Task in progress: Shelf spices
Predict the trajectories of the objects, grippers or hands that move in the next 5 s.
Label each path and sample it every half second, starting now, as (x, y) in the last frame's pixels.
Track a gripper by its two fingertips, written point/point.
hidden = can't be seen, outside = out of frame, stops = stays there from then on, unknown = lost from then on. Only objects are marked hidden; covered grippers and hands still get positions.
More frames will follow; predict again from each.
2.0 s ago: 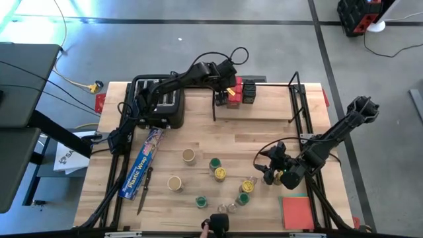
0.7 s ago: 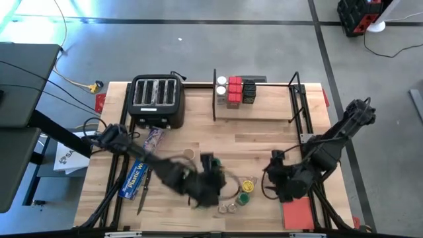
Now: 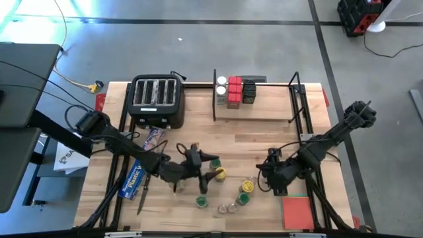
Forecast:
yellow-lidded spice jar: hidden (277, 178) (277, 178) (277, 178) hidden hidden (261, 112) (260, 89) (260, 87) stops
robot's right gripper: (266, 182)/(264, 168) (279, 183)/(279, 168) (288, 185)/(288, 171) (282, 184)/(282, 171) (280, 181)/(280, 172) (281, 172)/(282, 162) (268, 125)/(270, 115) (266, 99)/(268, 91) (259, 91)/(261, 83) (257, 89)/(259, 81) (256, 90)/(258, 80)

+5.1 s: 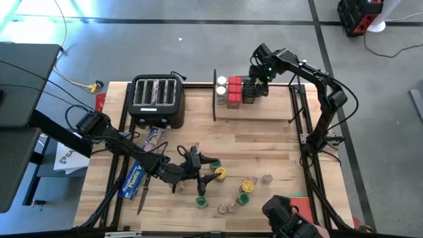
yellow-lidded spice jar: (247, 187) (247, 187) (247, 187) (247, 187) (247, 187) (246, 187) (245, 187) (246, 179) (260, 110) (261, 106) (261, 103)
robot's right gripper: (257, 90)/(259, 80) (259, 89)/(261, 80) (262, 83)/(265, 72) (254, 138)/(253, 125) (256, 185)/(248, 173) (253, 193)/(241, 179) (251, 192)/(242, 183) (250, 182)/(244, 173) (261, 127)/(260, 117) (262, 106)/(262, 98) (261, 104)/(262, 95)

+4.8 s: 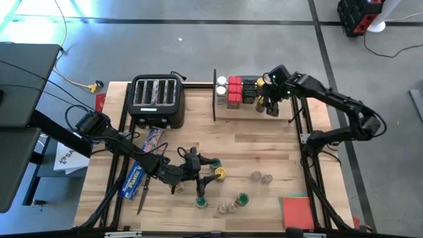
yellow-lidded spice jar: (261, 104) (260, 100) (260, 100) (260, 99) stops
robot's left gripper: (218, 162)/(221, 175) (218, 163)/(221, 175) (218, 163)/(221, 176) (218, 163)/(221, 175) (218, 163)/(221, 175) (218, 163)/(221, 176) (217, 164)/(220, 177) (217, 164)/(220, 177) (217, 164)/(220, 177) (204, 160)/(209, 173) (200, 159)/(205, 172)
robot's right gripper: (262, 105)/(263, 97) (260, 102)/(261, 92) (261, 100)/(262, 90) (261, 98)/(263, 88) (261, 98)/(262, 88) (262, 106)/(263, 97) (263, 105)/(263, 103) (261, 102)/(261, 100) (257, 112)/(257, 109) (241, 166)/(239, 163) (228, 186)/(222, 177)

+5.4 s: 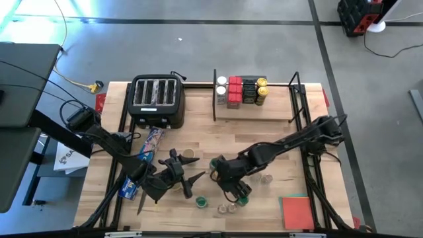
yellow-lidded spice jar: (220, 175) (222, 171) (223, 167) (225, 164) (227, 162) (229, 161) hidden hidden hidden hidden (231, 156)
robot's right gripper: (227, 190)/(218, 180) (231, 184)/(224, 175) (238, 168)/(234, 158) (230, 184)/(226, 174) (239, 173)/(236, 164) (238, 163)/(237, 154) (232, 181)/(228, 172) (245, 159)/(244, 150) (239, 151)/(239, 142) (233, 162)/(232, 152) (230, 158)/(232, 143)

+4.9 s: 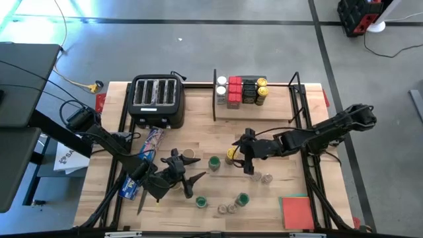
yellow-lidded spice jar: (231, 156) (231, 156) (231, 156) (236, 149) (247, 133) (257, 116) (262, 109) stops
robot's right gripper: (231, 160)/(232, 145) (227, 158)/(231, 144) (227, 159)/(231, 146) (234, 155)/(236, 146) (260, 121)/(263, 112) (257, 112)/(260, 103) (258, 109)/(262, 101) (257, 106)/(262, 95) (256, 120)/(258, 109) (262, 127)/(264, 122) (263, 119)/(265, 114)

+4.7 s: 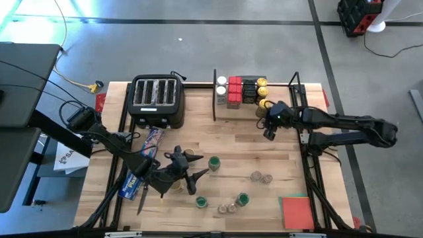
robot's left gripper: (204, 157)/(209, 169) (205, 157)/(209, 169) (205, 157)/(209, 169) (205, 157)/(210, 170) (206, 162)/(211, 175) (213, 169)/(216, 182) (219, 160)/(219, 174) (208, 160)/(204, 172) (212, 157)/(209, 168) (223, 158)/(219, 170) (233, 147)/(234, 155)
robot's right gripper: (262, 122)/(264, 117) (262, 117)/(264, 112) (266, 114)/(268, 109) (253, 134)/(254, 128) (246, 182)/(245, 175) (241, 189)/(241, 182) (266, 178)/(269, 172) (266, 179)/(269, 172) (265, 179)/(268, 173) stops

